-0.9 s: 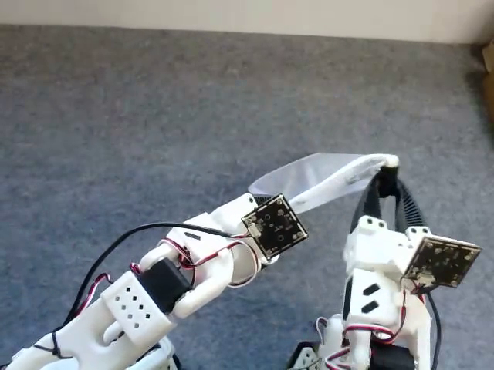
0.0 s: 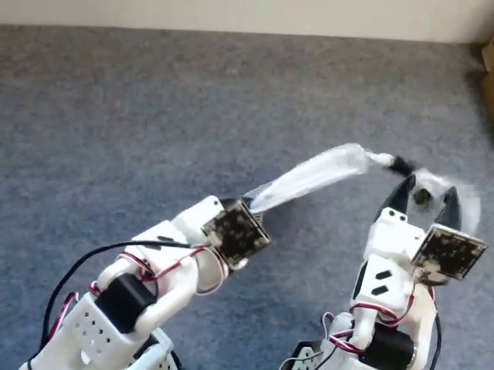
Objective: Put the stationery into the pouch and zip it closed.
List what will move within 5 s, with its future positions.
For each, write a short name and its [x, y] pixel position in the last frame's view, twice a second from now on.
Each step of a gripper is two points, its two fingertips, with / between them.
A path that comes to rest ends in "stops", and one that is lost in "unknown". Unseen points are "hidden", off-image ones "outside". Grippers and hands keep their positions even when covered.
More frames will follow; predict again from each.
translucent mesh zipper pouch: [311, 180] [306, 196] [302, 210] [301, 219] [299, 223] [298, 223] [297, 223] [296, 223] stops
left gripper: [252, 200]/[262, 214] [191, 183]/[218, 194] [137, 176]/[178, 183] [117, 187]/[153, 191] [122, 203]/[153, 205] [129, 217]/[157, 221] [135, 230]/[162, 237] [138, 243]/[163, 251] [138, 246]/[149, 249] stops
right gripper: [414, 174]/[454, 187] [388, 190]/[438, 200] [368, 204]/[419, 211] [360, 219]/[386, 220] [364, 231]/[379, 233] [365, 235]/[377, 237] [366, 239]/[375, 241] [366, 242]/[374, 243] stops

